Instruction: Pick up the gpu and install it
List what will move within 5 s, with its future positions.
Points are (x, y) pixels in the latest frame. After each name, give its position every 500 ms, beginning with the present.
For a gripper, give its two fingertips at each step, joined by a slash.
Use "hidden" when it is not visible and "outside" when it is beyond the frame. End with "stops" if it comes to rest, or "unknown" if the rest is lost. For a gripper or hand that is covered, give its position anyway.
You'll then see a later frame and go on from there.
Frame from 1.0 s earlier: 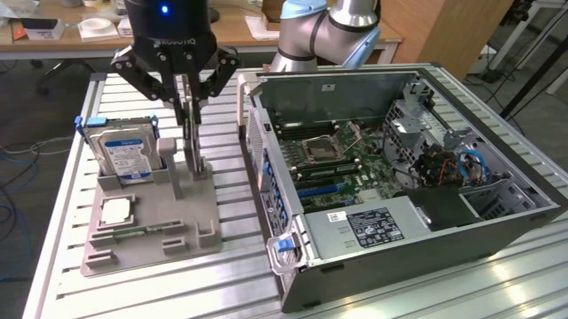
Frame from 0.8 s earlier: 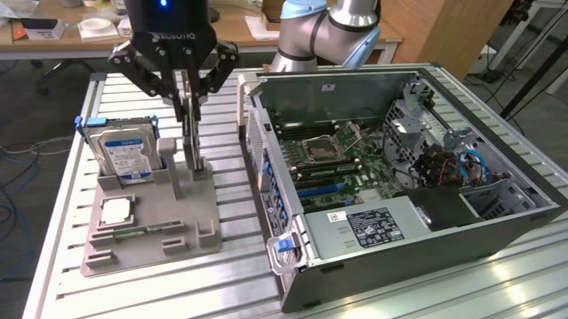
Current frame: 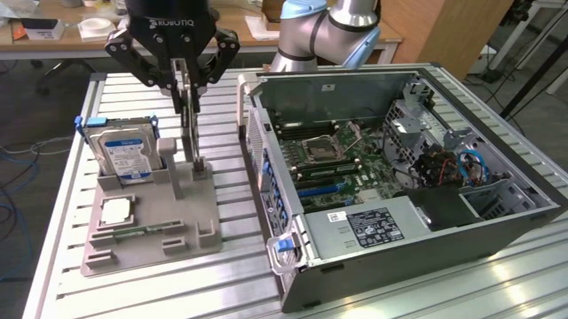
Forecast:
graphics card: (187, 115) (194, 115) (201, 114) (208, 114) (215, 113) (224, 113) (233, 113) (241, 113) (250, 113) (259, 113) (268, 113)
gripper: (195, 110)/(181, 111) (197, 110)/(183, 111) (205, 110)/(191, 111) (213, 109)/(200, 110) (221, 109)/(208, 110) (228, 109)/(215, 110) (237, 109)/(224, 110) (247, 108)/(235, 109) (256, 108)/(244, 109) (265, 107)/(253, 108) (274, 107)/(262, 108)

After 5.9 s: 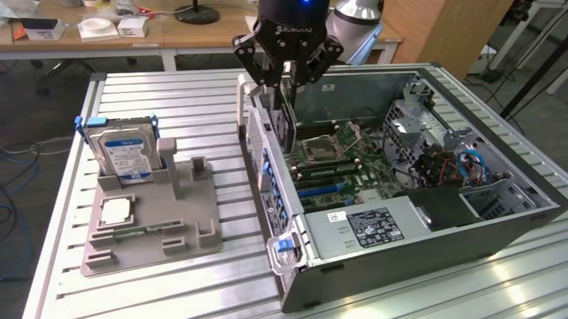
graphics card: (284, 113) (291, 112) (298, 112) (305, 112) (312, 112) (320, 111) (327, 111) (333, 111) (338, 111) (344, 110) (349, 110)
gripper: (288, 107)/(277, 107) (296, 106)/(285, 107) (303, 106)/(292, 107) (310, 106)/(300, 107) (318, 106)/(307, 107) (324, 106)/(314, 106) (331, 106)/(321, 106) (338, 106)/(327, 106) (344, 106)/(334, 106) (350, 106)/(340, 106) (355, 105)/(346, 106)

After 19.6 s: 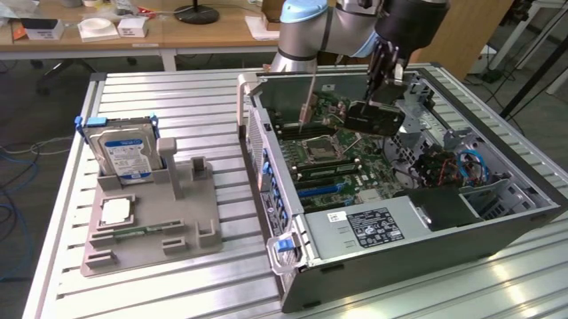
graphics card: (351, 113) (351, 114) (351, 115) (352, 116) (352, 117) (352, 118) (352, 120) (352, 121) (352, 123) (352, 126) (352, 130)
gripper: (366, 108)/(367, 115) (367, 109)/(368, 115) (367, 109)/(369, 115) (367, 109)/(370, 116) (368, 110)/(371, 116) (368, 110)/(372, 117) (368, 110)/(372, 117) (368, 111)/(372, 117) (367, 114)/(371, 120) (367, 117)/(371, 123) (366, 120)/(370, 126)

